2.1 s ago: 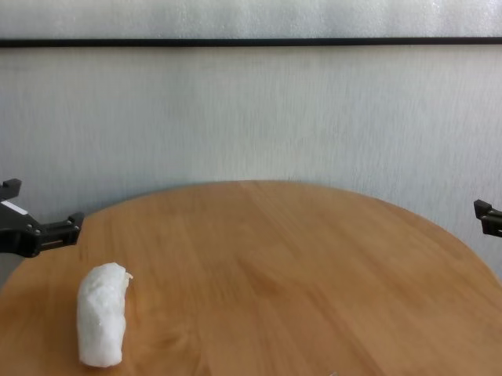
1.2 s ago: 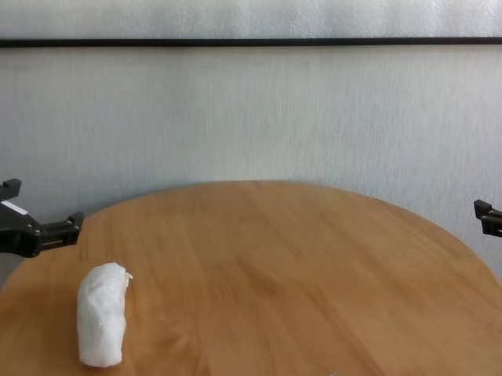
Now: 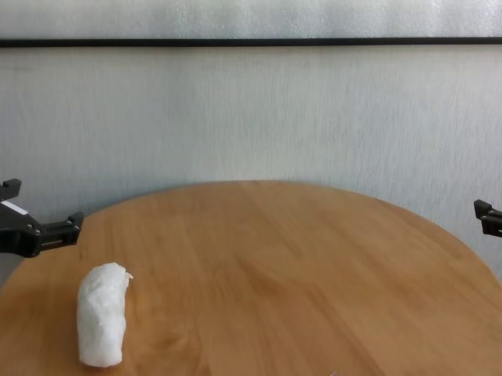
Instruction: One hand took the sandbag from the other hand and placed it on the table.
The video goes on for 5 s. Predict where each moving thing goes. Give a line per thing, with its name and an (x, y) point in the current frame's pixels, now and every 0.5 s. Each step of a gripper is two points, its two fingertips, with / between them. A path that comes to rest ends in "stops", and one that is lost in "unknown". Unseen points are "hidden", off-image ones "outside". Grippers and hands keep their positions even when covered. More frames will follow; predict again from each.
robot's left gripper: (17, 176)/(77, 207) (24, 179)/(83, 210) (27, 201)/(89, 224) (33, 244)/(98, 252) (52, 262)/(117, 267) (55, 286)/(121, 291) (54, 304)/(121, 309) (61, 310)/(127, 315) (63, 314)/(129, 321) (64, 317)/(130, 324) (67, 317)/(133, 326)

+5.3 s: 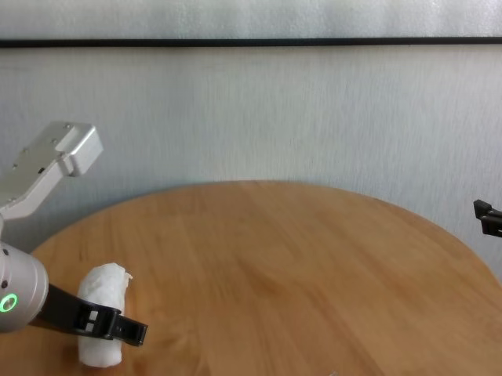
white sandbag: (103, 315) (103, 315) (102, 315) (105, 313) (108, 311) (111, 309) (112, 309) (112, 309) (115, 308) (120, 273) (164, 238)
robot's left gripper: (68, 317)/(133, 328) (67, 318)/(132, 329) (71, 319)/(128, 328) (79, 320)/(120, 327) (82, 321)/(115, 326) (85, 321)/(113, 325) (86, 321)/(112, 325) (86, 321)/(111, 325) (88, 317)/(114, 321) (101, 286)/(126, 289) (145, 238)/(168, 242)

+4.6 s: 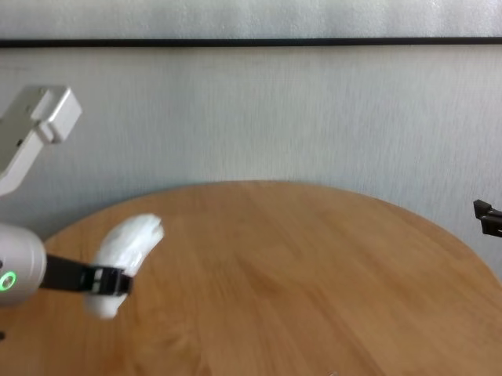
white sandbag: (122, 264) (175, 231) (227, 199) (268, 175) (300, 157) (308, 163) stops
robot's left gripper: (107, 276)/(132, 279) (156, 231)/(178, 236) (203, 206)/(225, 212) (243, 184)/(265, 191) (268, 169)/(290, 177) (277, 171)/(300, 179) stops
robot's right gripper: (472, 208)/outside (472, 208)/outside (472, 208)/outside (472, 208)/outside (472, 208)/outside (472, 208)/outside (472, 208)/outside (472, 208)/outside (472, 208)/outside (469, 204)/outside (463, 192)/outside

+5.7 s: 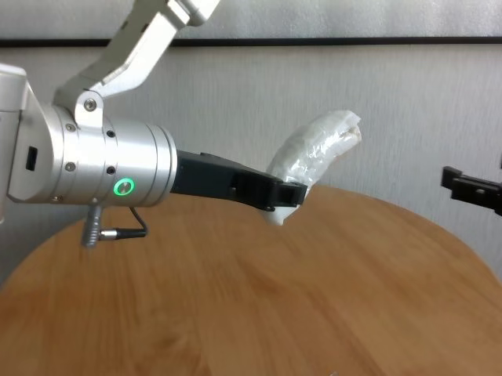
robot's right gripper: (439, 176)/(494, 163) (423, 173)/(471, 177) (419, 159)/(457, 182) (412, 132)/(441, 168) (395, 123)/(419, 166) (372, 113)/(394, 161) (351, 104)/(373, 154) (332, 102)/(354, 152) (318, 99)/(340, 150) (310, 101)/(331, 152) (301, 102)/(323, 153)

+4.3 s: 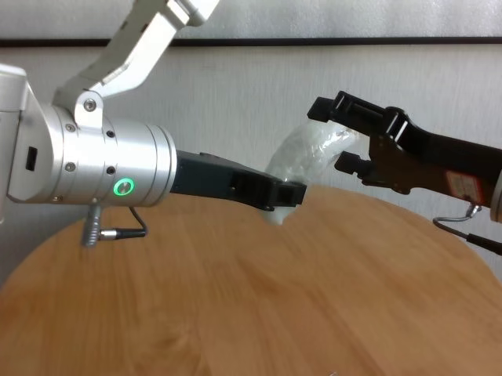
white sandbag: (308, 164) (307, 164) (305, 162) (304, 161) (303, 160) (301, 158) (301, 156) (301, 156) (301, 156) (299, 152) (293, 164)
robot's right gripper: (313, 100)/(335, 151) (304, 102)/(326, 153) (295, 101)/(317, 152) (292, 99)/(315, 148) (293, 102)/(314, 145) (296, 109)/(311, 139) (298, 111)/(310, 138) (298, 111)/(310, 138) (298, 109)/(310, 136) (295, 108)/(307, 135) (291, 118)/(303, 144)

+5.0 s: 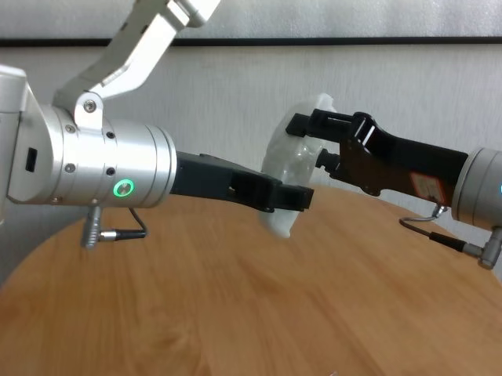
white sandbag: (293, 164) (300, 170) (310, 168) (321, 167) (334, 170) (353, 182) (375, 193) (396, 203) (417, 213) (430, 222) (433, 228)
robot's left gripper: (273, 172)/(307, 184) (266, 169)/(317, 187) (260, 167)/(318, 187) (246, 163)/(305, 182) (219, 160)/(278, 177) (191, 157)/(251, 175) (172, 155)/(233, 173) (166, 154)/(227, 172) (163, 154)/(224, 171) (159, 155)/(221, 171) (156, 157)/(218, 171)
robot's right gripper: (291, 118)/(303, 144) (294, 124)/(307, 150) (301, 122)/(313, 148) (313, 122)/(325, 147) (330, 126)/(342, 150) (345, 139)/(359, 161) (371, 155)/(386, 174) (398, 167)/(415, 183) (410, 179)/(429, 193) (416, 190)/(435, 203) (421, 198)/(440, 211)

